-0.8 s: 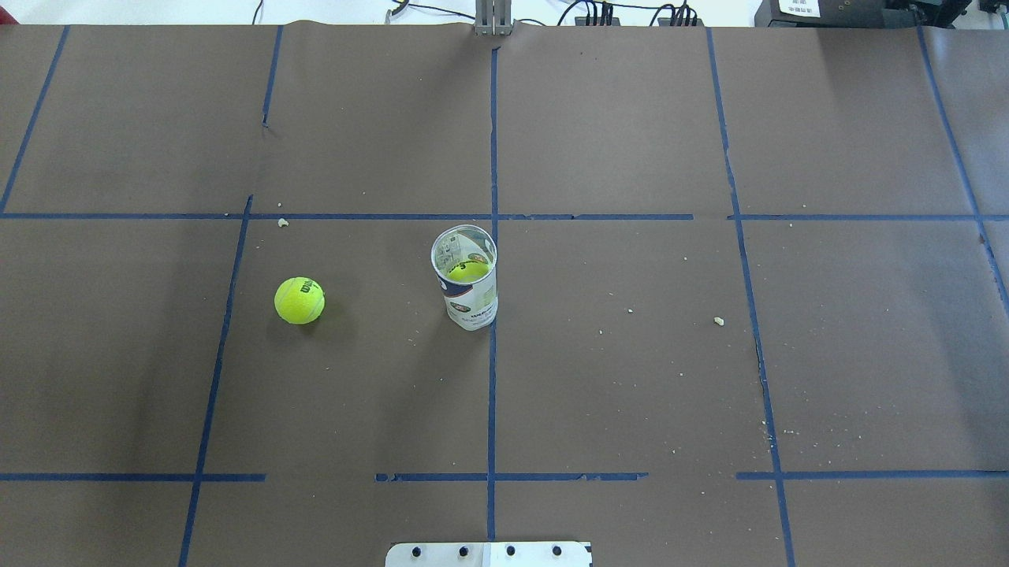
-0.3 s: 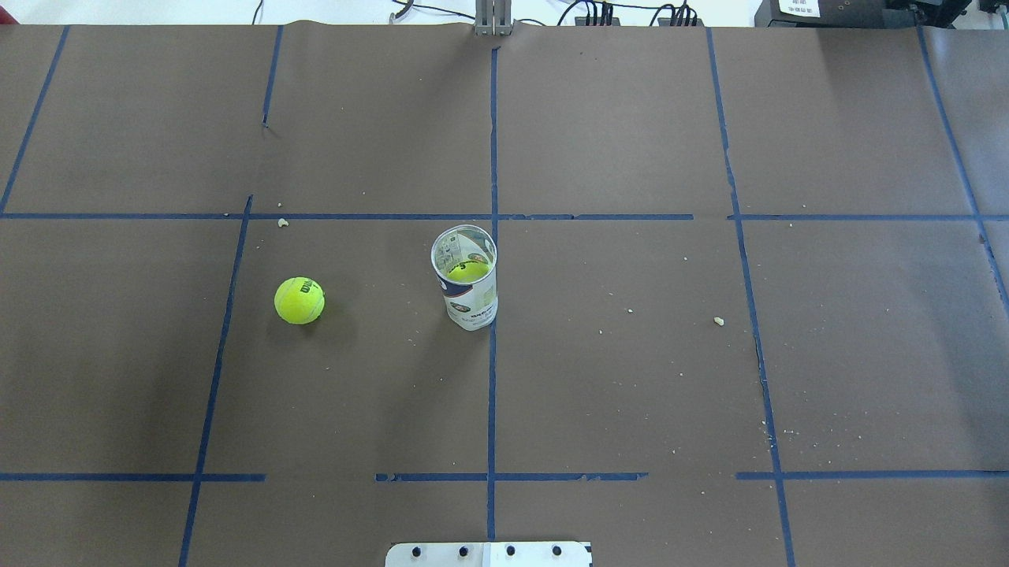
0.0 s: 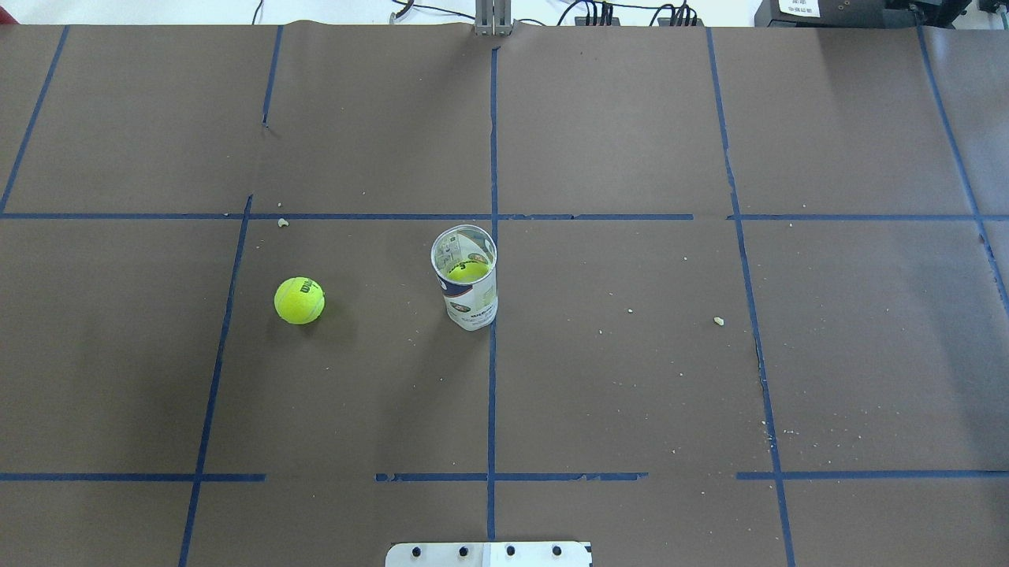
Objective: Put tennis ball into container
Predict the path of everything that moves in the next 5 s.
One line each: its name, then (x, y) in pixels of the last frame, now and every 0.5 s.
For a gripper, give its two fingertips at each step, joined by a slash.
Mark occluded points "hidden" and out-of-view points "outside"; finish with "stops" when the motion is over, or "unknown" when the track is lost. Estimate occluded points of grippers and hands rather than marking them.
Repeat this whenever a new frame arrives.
yellow tennis ball: (300, 301) (300, 301) (300, 301) (300, 301) (300, 301) (300, 301) (300, 301) (295, 291) (286, 258) (301, 218) (344, 207)
robot's left gripper: outside outside (64, 163)/(121, 183) (193, 244)/(251, 248) (266, 282)/(322, 280) (269, 290)/(326, 287) (271, 296)/(327, 294) (283, 301)/(322, 299) (264, 258)/(304, 255) (270, 213)/(316, 208) (330, 199)/(380, 189)

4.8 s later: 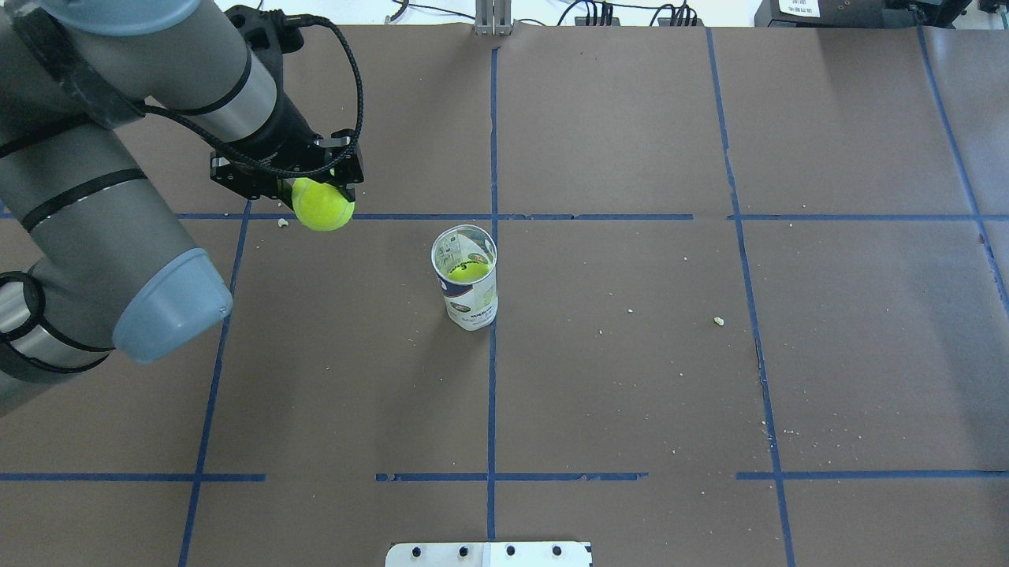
yellow tennis ball: (323, 202) (375, 216) (426, 230) (457, 244) (464, 257) stops
robot's left gripper: (301, 203)/(350, 196) (386, 208)/(435, 196) (423, 228)/(471, 217) (432, 245)/(480, 235) (420, 242)/(494, 227) (395, 219)/(470, 206) (246, 113)/(320, 119) outside/(61, 84) outside outside outside

